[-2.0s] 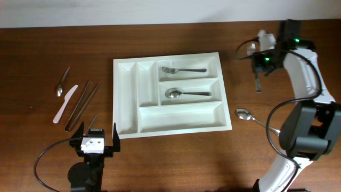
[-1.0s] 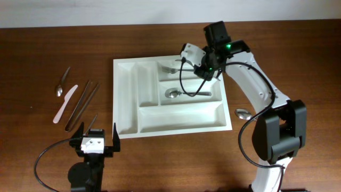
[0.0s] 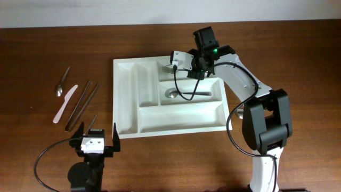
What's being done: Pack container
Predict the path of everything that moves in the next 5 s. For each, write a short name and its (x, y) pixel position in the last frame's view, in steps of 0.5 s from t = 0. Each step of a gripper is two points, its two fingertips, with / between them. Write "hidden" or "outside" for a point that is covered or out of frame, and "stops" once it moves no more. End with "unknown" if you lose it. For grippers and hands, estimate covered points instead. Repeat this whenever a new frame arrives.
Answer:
white cutlery tray: (170, 95) (170, 95) (170, 95) (170, 95) (170, 95) (171, 96) (176, 98) stops
robot's right gripper: (185, 69)/(185, 69) (181, 71)/(181, 65) (177, 71)/(183, 53) (210, 78)/(230, 65) (228, 94)/(250, 89) (227, 111)/(247, 111) (235, 107)/(256, 108) (251, 106)/(272, 111) (253, 114)/(274, 122) (255, 116)/(278, 124) (250, 117)/(272, 122)

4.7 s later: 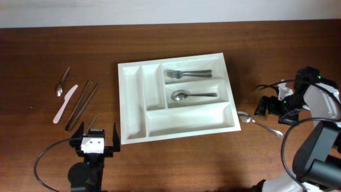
large metal spoon: (258, 123) (258, 123) (258, 124) (257, 121) (261, 111) (257, 106) (256, 102) (259, 100) (259, 99) (256, 99) (257, 97)
robot's right gripper: (255, 114)/(278, 122) (249, 119)/(272, 124) (248, 123)/(270, 128) (251, 121)/(273, 125) (255, 112)/(278, 114) (251, 105)/(273, 106) (251, 101)/(272, 103) (255, 101)/(267, 102) (257, 101)/(261, 101) (256, 100)/(256, 100) (254, 100)/(254, 100)

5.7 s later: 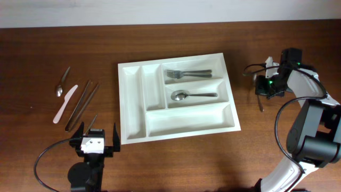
large metal spoon: (258, 92) (258, 94) (259, 93) (259, 90) (266, 89) (269, 90) stops
robot's right gripper: (256, 91)/(256, 91) (256, 94)/(256, 94) (256, 94)/(256, 94) (262, 79)/(262, 79) (263, 77)/(263, 77) (263, 77)/(266, 78) (257, 76)/(276, 77) (253, 87)/(272, 88) (263, 89)/(277, 90) (265, 89)/(278, 91) (268, 91)/(273, 92)

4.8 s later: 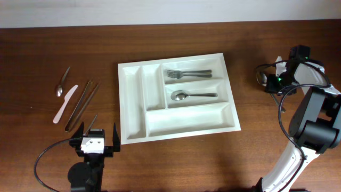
large metal spoon: (270, 91) (270, 90) (269, 91) (272, 85) (256, 77) (236, 72) (220, 77) (203, 84) (195, 89) (191, 93) (193, 100)
robot's right gripper: (266, 91)/(276, 92) (269, 91)/(270, 91) (269, 91)/(269, 91) (273, 84)/(273, 84) (255, 79)/(256, 79) (235, 65)/(235, 65) (216, 78)/(216, 78) (200, 86)/(200, 86) (191, 89)/(191, 88) (189, 96)/(189, 95) (188, 97)/(188, 92)

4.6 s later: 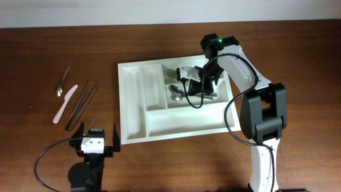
large metal spoon: (191, 94) (193, 101) stops
robot's left gripper: (84, 123)/(114, 124) (84, 123)/(114, 124) (84, 123)/(114, 124) (84, 123)/(114, 124) (84, 123)/(114, 124) (84, 123)/(114, 124) (69, 123)/(102, 120) (51, 123)/(87, 114) (44, 113)/(81, 107) (86, 112)/(115, 114) (66, 101)/(96, 93)
robot's right gripper: (189, 95)/(189, 95) (188, 97)/(188, 92) (187, 87)/(189, 73) (225, 59)/(244, 47) (254, 53)/(280, 51) (254, 57)/(280, 56) (276, 61)/(303, 65) (279, 61)/(305, 67) stops

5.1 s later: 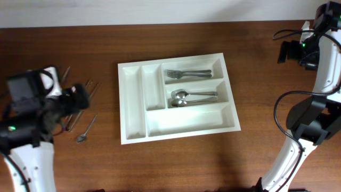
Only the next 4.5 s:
long metal tongs: (81, 107) (81, 107) (81, 107) (81, 107) (81, 107) (80, 107) (80, 107) (79, 106) (78, 105) (70, 89)
robot's left gripper: (55, 102)/(86, 91) (57, 116)/(81, 102) (43, 106)/(70, 91) (41, 98)/(69, 90) (56, 113)/(81, 109) (69, 114)/(91, 113) (73, 110)/(89, 112) (78, 109)/(82, 110) (79, 108)/(81, 109) (69, 92)/(72, 93)

